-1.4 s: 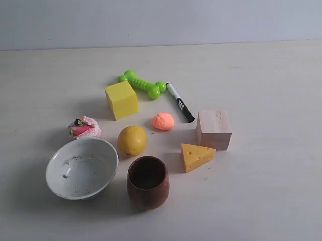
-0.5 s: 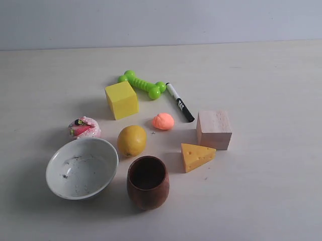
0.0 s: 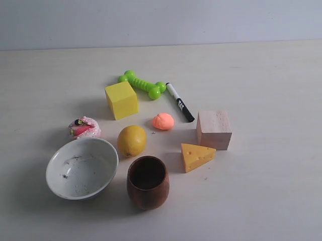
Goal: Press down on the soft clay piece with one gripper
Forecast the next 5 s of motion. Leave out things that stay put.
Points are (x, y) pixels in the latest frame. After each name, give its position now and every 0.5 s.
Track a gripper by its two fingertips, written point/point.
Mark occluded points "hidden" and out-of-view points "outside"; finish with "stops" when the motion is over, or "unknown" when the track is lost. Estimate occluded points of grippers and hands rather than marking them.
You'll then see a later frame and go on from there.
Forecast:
robot's right gripper: outside outside outside outside outside (183, 64)/(183, 64) (172, 106)/(173, 106) (168, 121)/(168, 121) (170, 106)/(170, 106) (167, 92)/(168, 92) (164, 88)/(164, 88)

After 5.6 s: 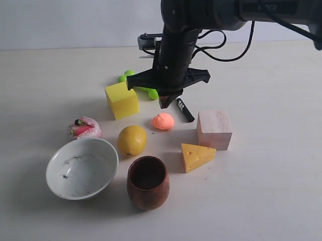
robot's right gripper: (163, 105)/(163, 105) (162, 111)/(162, 111) (166, 116)/(166, 116) (166, 116)/(166, 116) (164, 115)/(165, 115) (163, 118)/(163, 118) (163, 123)/(163, 123) (163, 125)/(163, 125) (162, 128)/(163, 128) stops

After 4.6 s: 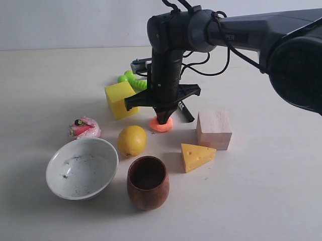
robot's right gripper: (162, 129)/(162, 129) (162, 129)/(162, 129) (162, 129)/(162, 129) (155, 127)/(166, 125) (150, 126)/(162, 124) (153, 118)/(161, 117) (157, 118)/(157, 118) (170, 68)/(170, 68) (202, 94)/(202, 94) (216, 52)/(216, 52) (321, 20)/(321, 20)

